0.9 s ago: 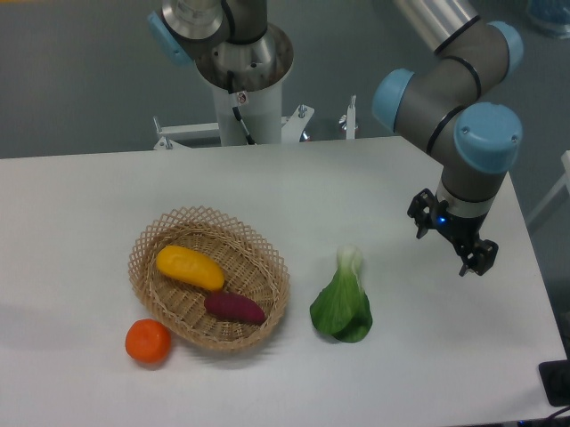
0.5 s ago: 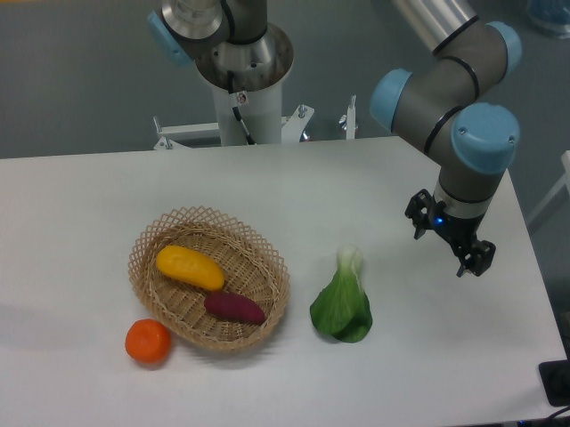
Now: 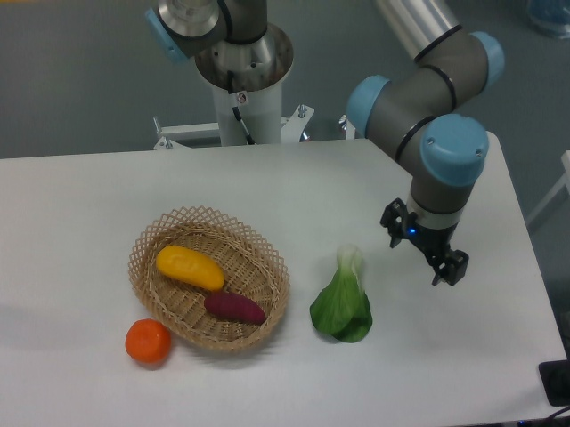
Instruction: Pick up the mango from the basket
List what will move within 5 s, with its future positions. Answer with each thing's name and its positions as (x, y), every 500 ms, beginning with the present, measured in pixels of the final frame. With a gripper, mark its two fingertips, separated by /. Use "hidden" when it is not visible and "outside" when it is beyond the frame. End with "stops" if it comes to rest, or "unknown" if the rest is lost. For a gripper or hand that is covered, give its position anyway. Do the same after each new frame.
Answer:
yellow mango: (190, 268) (190, 268) (190, 268) (190, 268) (190, 268) (190, 268) (189, 268) (188, 268) (187, 268) (186, 269) (210, 271)
gripper: (438, 280)/(398, 246) (402, 283)/(365, 250) (337, 295)/(307, 258) (261, 297)/(242, 256) (220, 288)/(208, 246) (206, 280)/(197, 238) (199, 282)/(192, 241) (198, 286)/(191, 246) (197, 283)/(191, 256) (195, 278)/(190, 265) (207, 275)/(202, 262)

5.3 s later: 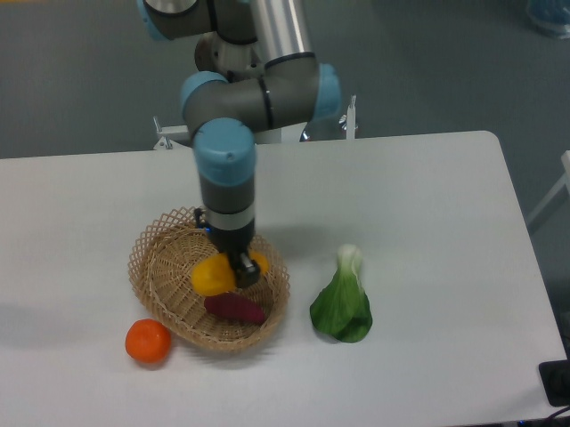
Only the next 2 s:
yellow mango: (228, 272) (293, 270) (354, 268) (403, 260) (436, 255)
gripper: (235, 280)/(227, 266) (312, 277)/(299, 266) (375, 270)/(359, 260) (423, 261)/(406, 250) (454, 258)/(439, 246)

